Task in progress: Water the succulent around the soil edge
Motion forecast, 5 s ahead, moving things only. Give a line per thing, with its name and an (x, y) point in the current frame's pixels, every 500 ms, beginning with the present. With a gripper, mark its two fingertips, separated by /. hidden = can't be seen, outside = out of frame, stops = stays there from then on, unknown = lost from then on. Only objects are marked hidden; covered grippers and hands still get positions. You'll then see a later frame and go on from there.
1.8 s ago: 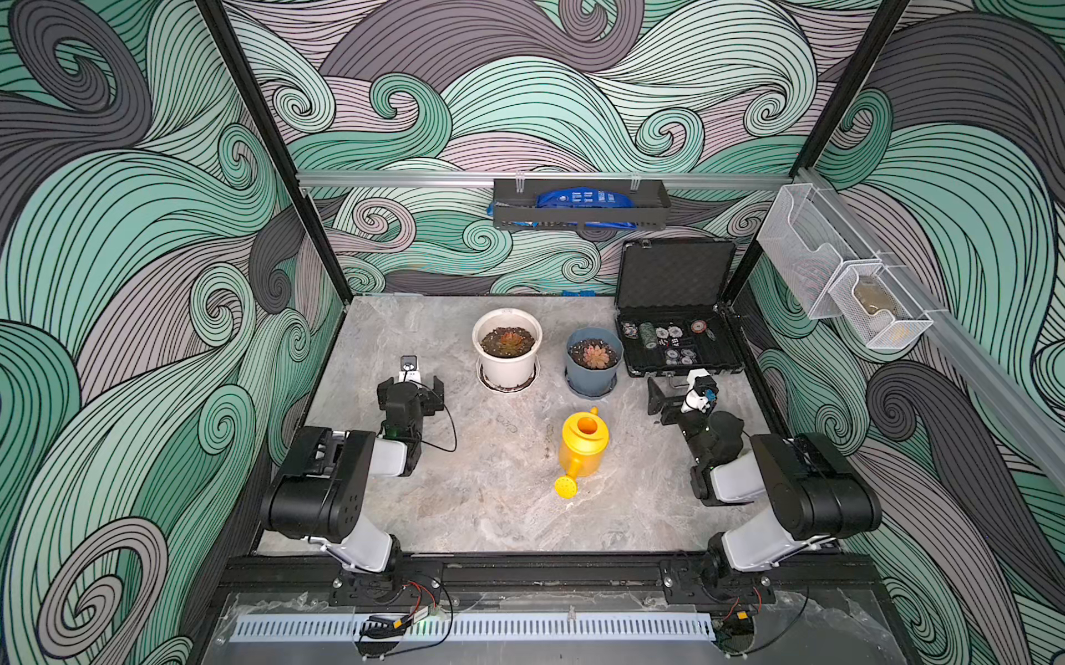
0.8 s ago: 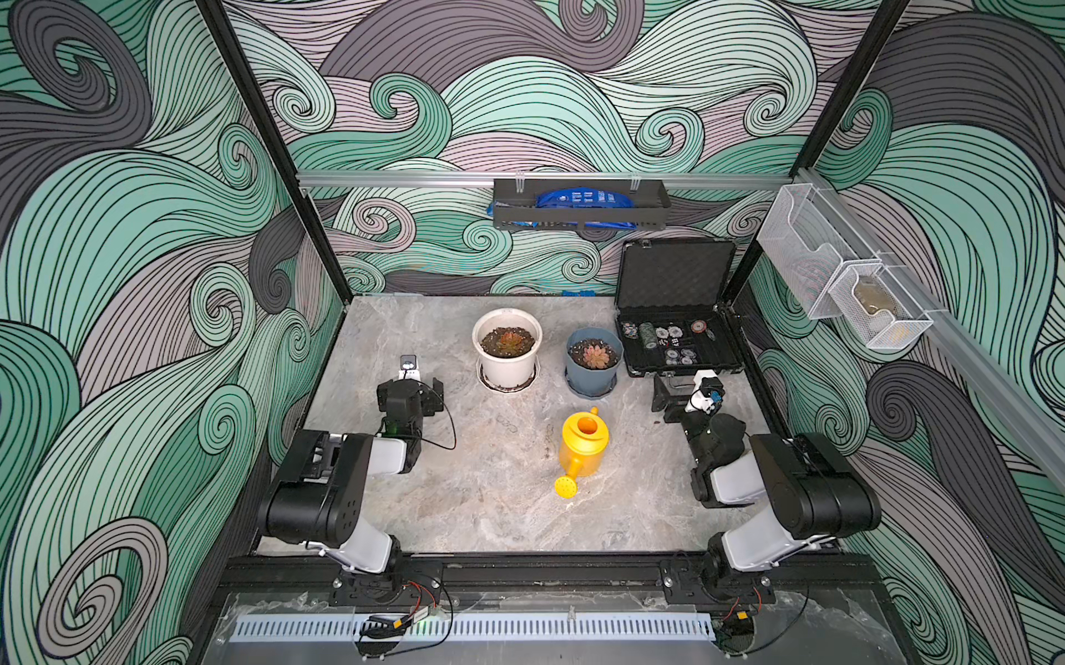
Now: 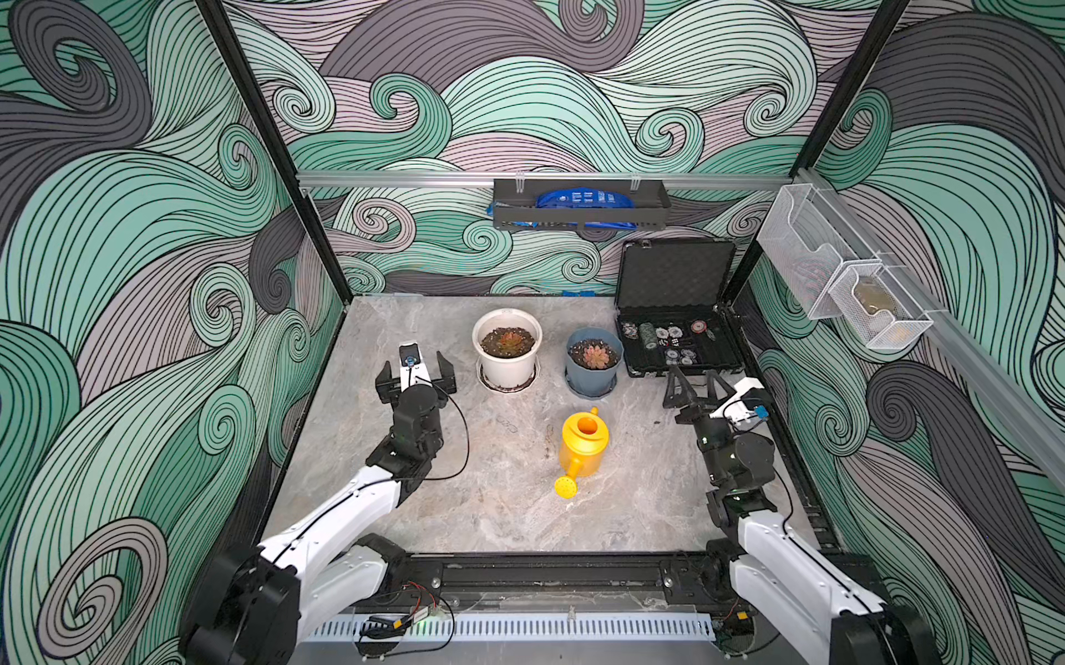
left gripper: (388, 361)/(439, 351) (436, 366)/(493, 366) (483, 411)/(527, 421) (497, 431)/(536, 449) (511, 451)/(545, 478) (522, 467)/(552, 500) (522, 466)/(551, 500) (522, 465)/(551, 500) (522, 465)/(551, 500) (519, 463)/(549, 496) (508, 455)/(544, 483)
right gripper: (671, 369)/(712, 371) (644, 351)/(679, 346) (581, 391)/(601, 381) (583, 397)/(600, 388) (584, 403)/(598, 395) (587, 407)/(598, 401) (592, 408)/(600, 402) (598, 412)/(605, 405) (604, 427)/(608, 422) (598, 459)/(601, 454) (593, 482)/(596, 477)

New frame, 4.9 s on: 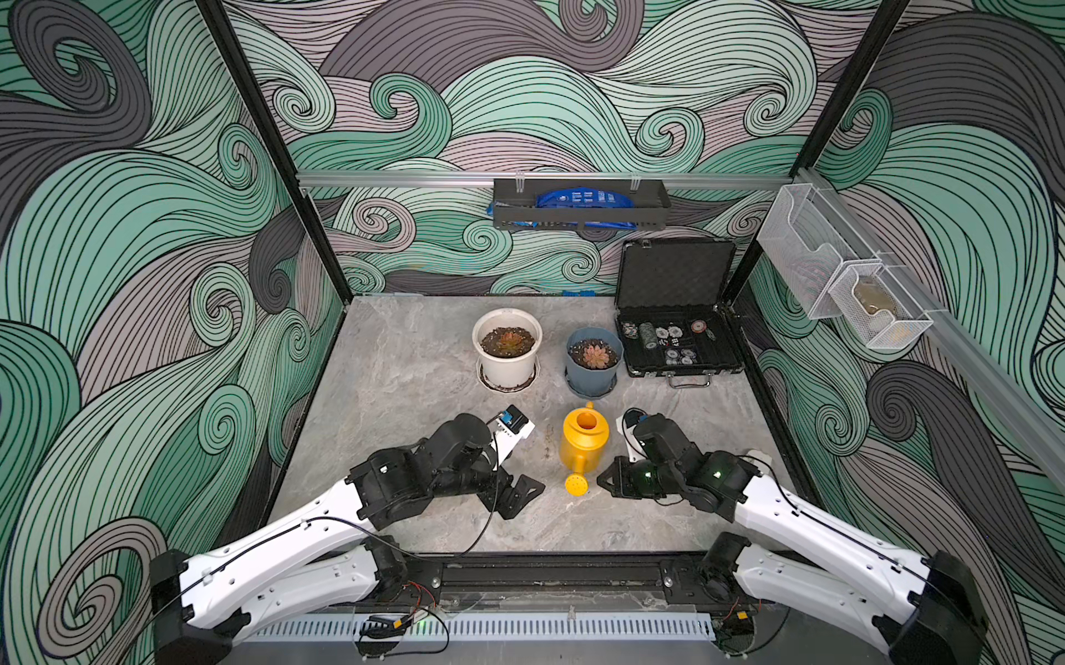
left gripper: (511, 457)/(546, 485) (501, 451)/(538, 477) (498, 447)/(534, 474) (488, 441)/(526, 461) (480, 437)/(520, 454) (481, 437)/(522, 456) (482, 437)/(524, 457) (483, 437)/(524, 456) (483, 437)/(524, 456) (478, 434)/(518, 449) (475, 430)/(515, 445)
right gripper: (596, 482)/(599, 477) (586, 482)/(589, 477) (561, 474)/(564, 469) (548, 459)/(551, 454) (599, 405)/(603, 400) (612, 409)/(616, 404) (606, 412)/(609, 407) (606, 434)/(611, 427) (606, 439)/(614, 429) (600, 454)/(614, 443) (596, 462)/(610, 452)

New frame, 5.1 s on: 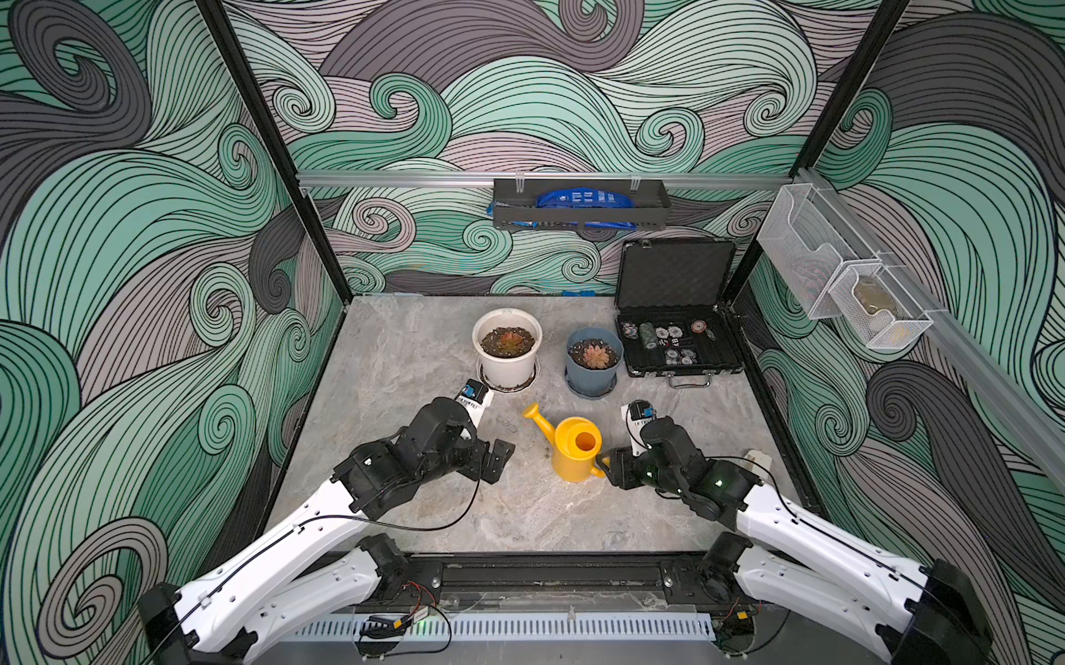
yellow watering can: (572, 447) (572, 444) (573, 438) (573, 431) (571, 423) (569, 404) (582, 387) (588, 374) (596, 372) (610, 376) (612, 393)
left gripper: (474, 429)/(514, 444) (474, 429)/(514, 444) (474, 429)/(514, 444) (472, 428)/(514, 443) (467, 425)/(511, 439) (449, 418)/(498, 428) (443, 417)/(493, 423) stops
right gripper: (596, 464)/(609, 454) (587, 469)/(597, 461) (583, 472)/(591, 465) (582, 466)/(588, 460) (580, 456)/(587, 450) (578, 437)/(585, 430) (589, 416)/(596, 409) (595, 400)/(601, 393) (602, 397)/(609, 390) (615, 401)/(622, 394) (618, 418)/(625, 412)

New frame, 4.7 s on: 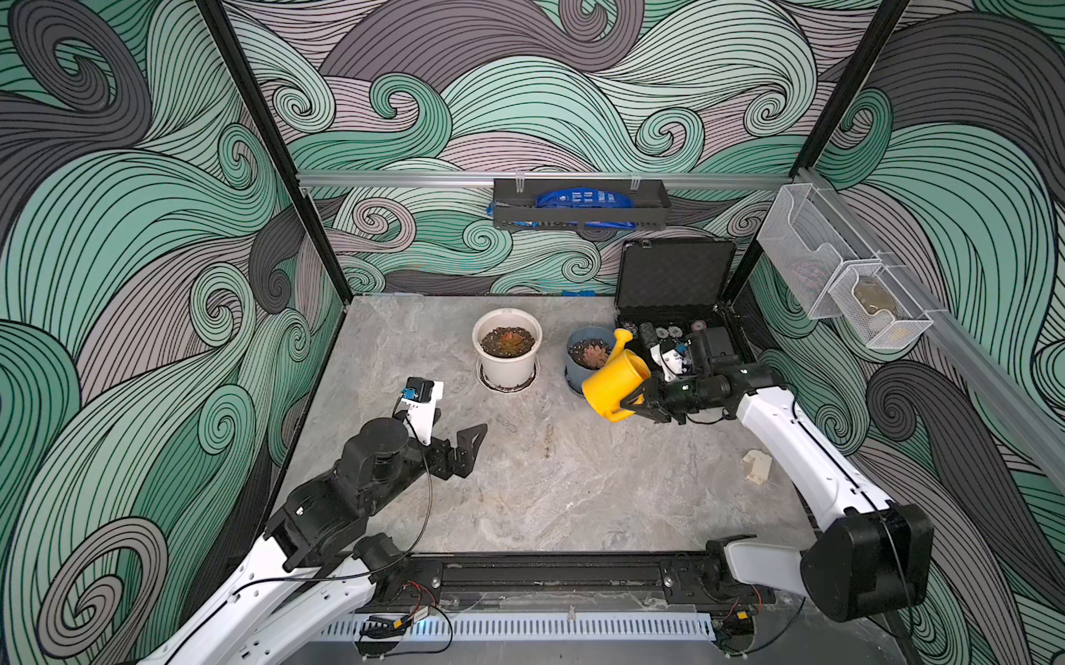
yellow watering can: (616, 381) (610, 401) (600, 409) (586, 407) (571, 392) (565, 380) (563, 394) (562, 426) (554, 442) (544, 444) (544, 444)
left gripper: (436, 419)/(488, 424) (436, 419)/(488, 424) (436, 419)/(488, 424) (436, 419)/(488, 424) (436, 419)/(488, 424) (436, 419)/(488, 424) (438, 419)/(490, 425) (443, 419)/(494, 426) (457, 420)/(503, 430) (461, 434)/(506, 444) (464, 441)/(508, 452)
right gripper: (621, 406)/(627, 399) (616, 427)/(623, 420) (607, 436)/(613, 429) (592, 433)/(599, 426) (576, 416)/(583, 409) (569, 403)/(576, 396) (569, 423)/(575, 416) (571, 462)/(577, 456) (559, 475)/(567, 470) (544, 475)/(556, 472) (547, 467)/(564, 463)

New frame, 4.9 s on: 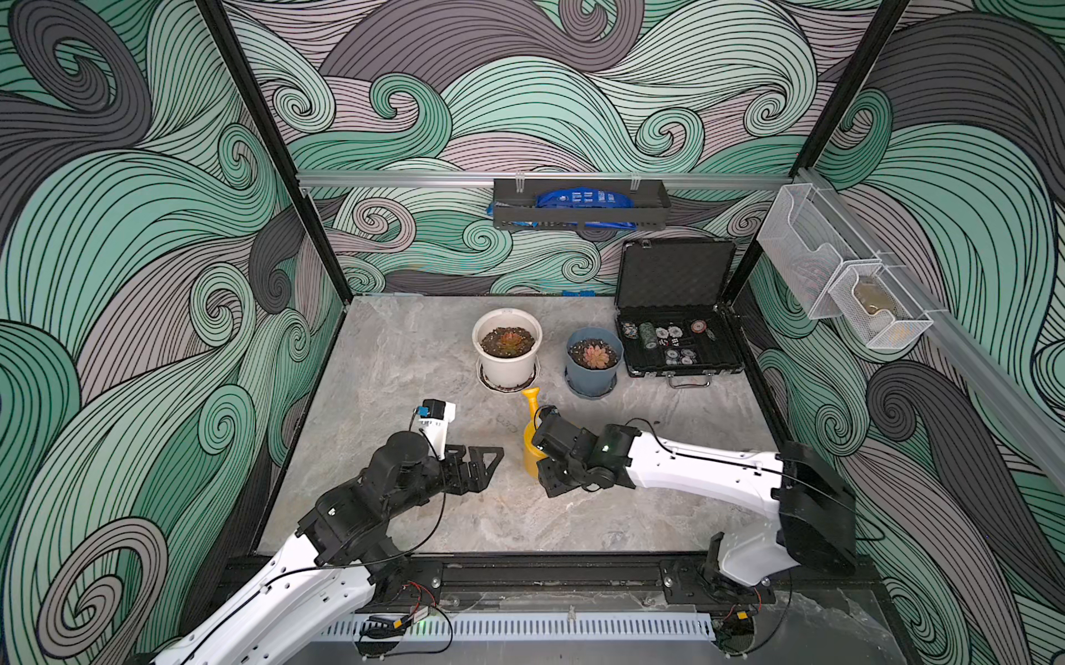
yellow watering can: (544, 444) (544, 444) (544, 444) (544, 440) (544, 438) (544, 434) (546, 431) (540, 424) (520, 414) (493, 422) (503, 408)
left gripper: (459, 439)/(504, 449) (497, 453)/(531, 475) (539, 469)/(564, 489) (541, 466)/(574, 475) (542, 463)/(568, 467) (543, 458)/(559, 461) (541, 456)/(553, 457) (529, 448)/(540, 451) (506, 437)/(516, 442) (476, 440)/(486, 445) (485, 420)/(495, 426)
right gripper: (541, 472)/(559, 469) (586, 431)/(598, 424) (616, 407)/(621, 401) (619, 411)/(622, 405) (617, 412)/(620, 406) (616, 412)/(619, 406) (616, 412)/(619, 406) (615, 413)/(618, 406) (612, 414)/(616, 408) (597, 418)/(601, 411) (587, 417)/(592, 410)

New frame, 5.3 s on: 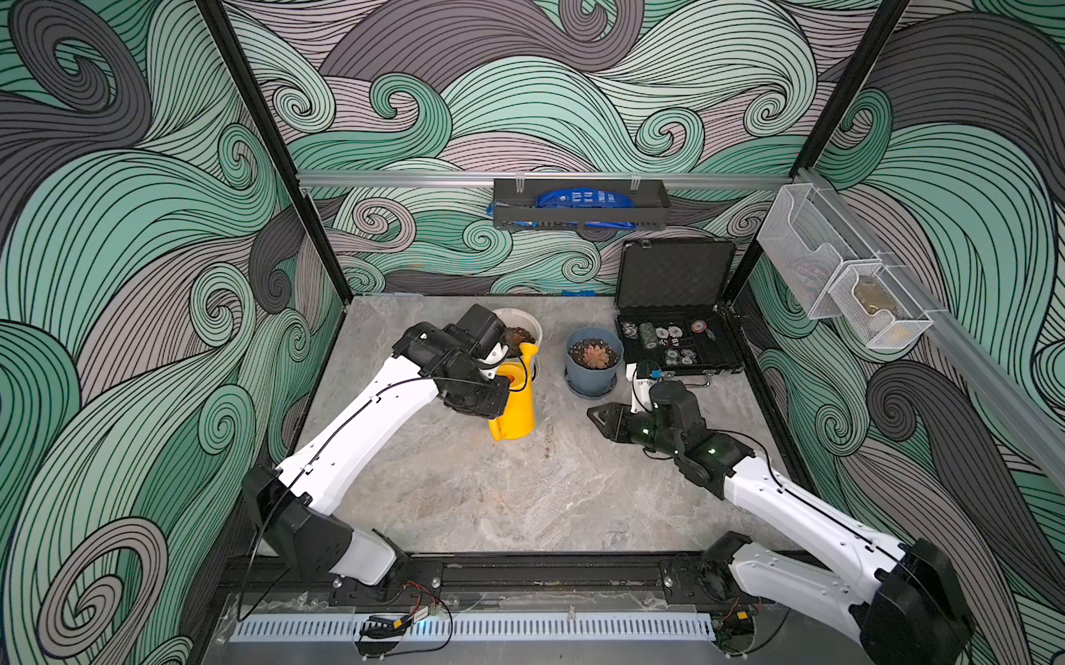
yellow watering can: (511, 396) (519, 377) (521, 369) (521, 356) (507, 350) (492, 357) (488, 376) (482, 389) (481, 394) (476, 386) (491, 397)
left gripper: (493, 404)/(503, 411) (501, 382)/(511, 389) (501, 369)/(509, 376) (501, 354)/(508, 362) (486, 349)/(492, 357) (472, 358)/(479, 366) (469, 379)/(476, 387) (464, 392)/(472, 401) (463, 397)/(471, 406) (459, 392)/(468, 401) (473, 404)/(483, 411)

